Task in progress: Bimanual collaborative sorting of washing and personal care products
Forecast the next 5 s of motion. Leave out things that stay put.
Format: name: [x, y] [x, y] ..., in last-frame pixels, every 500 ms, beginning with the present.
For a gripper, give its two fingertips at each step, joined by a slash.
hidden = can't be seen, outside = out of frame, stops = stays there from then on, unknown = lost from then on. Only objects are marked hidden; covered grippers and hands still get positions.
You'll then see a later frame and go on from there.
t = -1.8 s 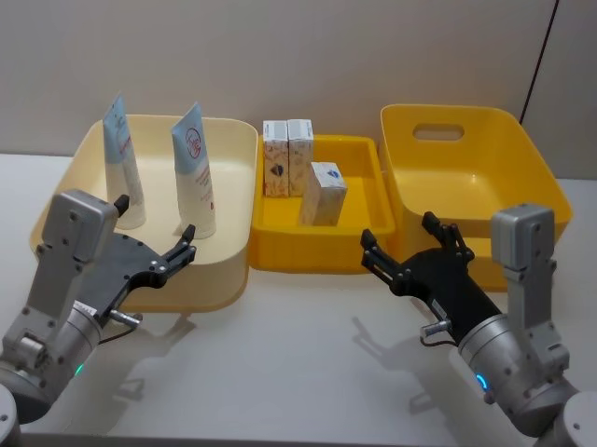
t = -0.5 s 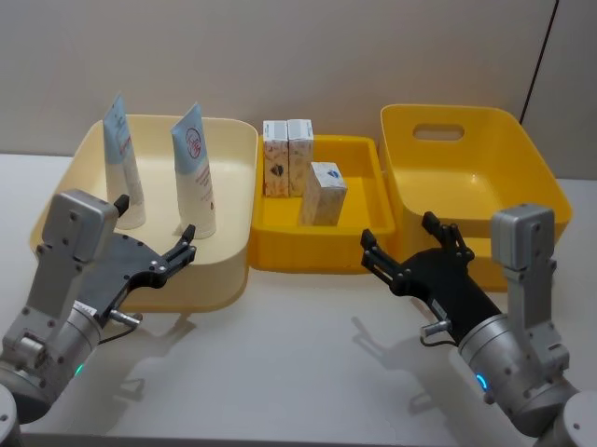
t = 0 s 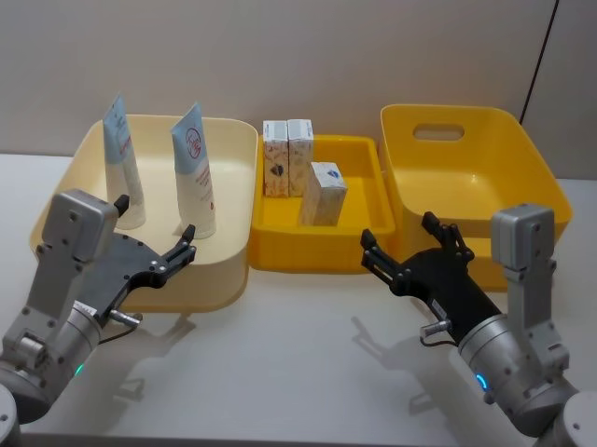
patterned tissue pack: [323, 195] [323, 195] [323, 195] [323, 195] [323, 195] [323, 195] [323, 195] [323, 195] [321, 195] [319, 186] [340, 131]
robot's right gripper: [367, 236]/[427, 217] [356, 228]/[415, 211] [335, 209]/[394, 198] [319, 192]/[378, 185] [305, 186]/[363, 181] [304, 180]/[361, 175] [300, 185]/[355, 182] [302, 188]/[348, 187] [312, 189]/[336, 189] [312, 182]/[336, 181] [318, 128]/[344, 128]

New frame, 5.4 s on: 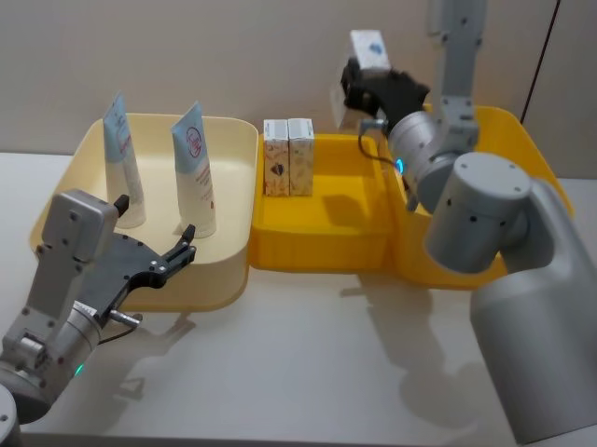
patterned tissue pack: [360, 79] [436, 57] [505, 66] [522, 83] [480, 112] [429, 203] [445, 198] stops
robot's left gripper: [125, 198]/[188, 228] [125, 198]/[188, 228] [125, 198]/[188, 228] [125, 198]/[188, 228] [125, 198]/[188, 228] [125, 198]/[188, 228] [124, 192]/[187, 222] [135, 158]/[196, 185] [153, 143]/[209, 166] [159, 143]/[212, 165] [164, 146]/[215, 168]
robot's right gripper: [353, 66]/[380, 67] [437, 23]/[466, 26] [501, 53]/[531, 56] [521, 68]/[551, 70] [477, 76]/[506, 77] [442, 83]/[498, 83] [431, 86]/[495, 85] stops

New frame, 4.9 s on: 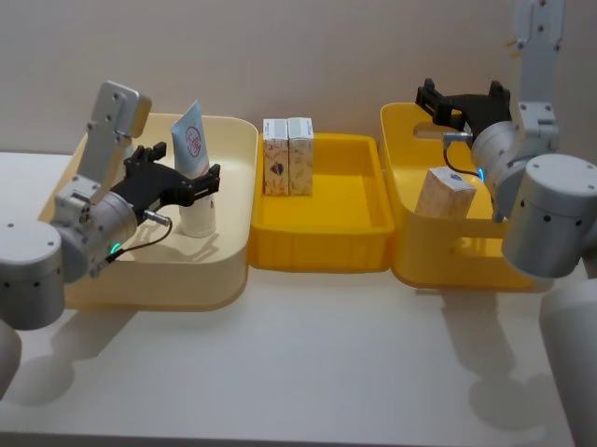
blue and white tube: [194, 172] [194, 172] [194, 172] [194, 172] [193, 173] [193, 173] [188, 171] [183, 130] [201, 58] [229, 7] [253, 0]
robot's left gripper: [163, 146]/[215, 168] [167, 145]/[217, 168] [168, 145]/[218, 169] [177, 149]/[210, 164] [185, 154]/[200, 161] [186, 155]/[199, 161] [184, 154]/[197, 161] [175, 111]/[188, 119] [191, 25]/[205, 34] outside outside
robot's right gripper: [429, 87]/[493, 86] [429, 87]/[493, 86] [429, 87]/[493, 86] [429, 87]/[493, 86] [429, 87]/[493, 86] [429, 87]/[493, 86] [429, 87]/[493, 86] [429, 87]/[493, 86] [428, 87]/[492, 85] [401, 88]/[464, 80] [365, 97]/[425, 82]

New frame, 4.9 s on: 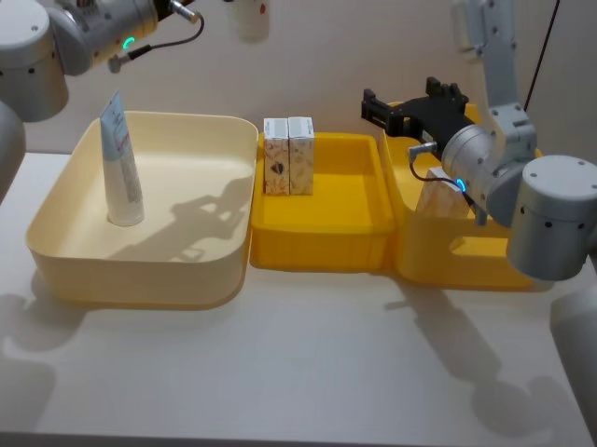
blue and white tube: [249, 0] [270, 0] [298, 0] [309, 3] [319, 6] [329, 9] [339, 17] [344, 21] stops
robot's right gripper: [369, 97]/[430, 83] [352, 90]/[413, 73] [310, 80]/[371, 53] [302, 74]/[363, 44] [314, 59]/[378, 32] [305, 54]/[369, 28] [306, 48]/[370, 25] [308, 41]/[372, 19] [305, 41]/[368, 20] [313, 37]/[356, 22] [315, 36]/[353, 23]

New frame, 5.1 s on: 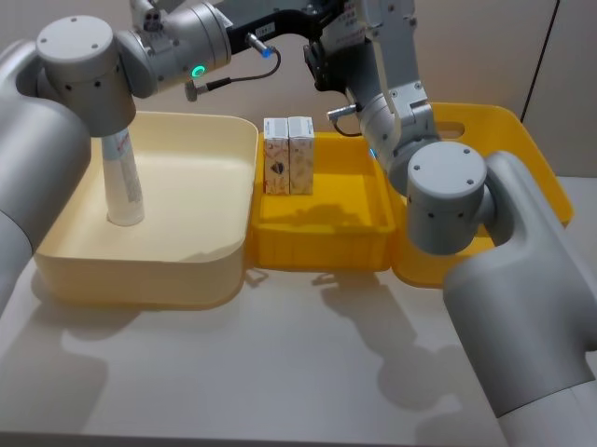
patterned tissue pack: hidden hidden hidden hidden hidden [445, 198] [445, 198] [445, 198] [439, 198] [423, 197] [423, 197]
blue and white tube: [342, 22] [342, 22] [342, 22] [367, 20] [408, 15] [449, 11] [476, 18] [503, 25] [489, 183] [491, 228] [487, 232]
robot's right gripper: [315, 36]/[352, 23] [316, 36]/[352, 24] [316, 36]/[352, 24] [316, 36]/[353, 23] [347, 25]/[385, 13] [418, 19]/[457, 7] [470, 30]/[509, 22] [482, 46]/[524, 40] [474, 54]/[540, 44] stops

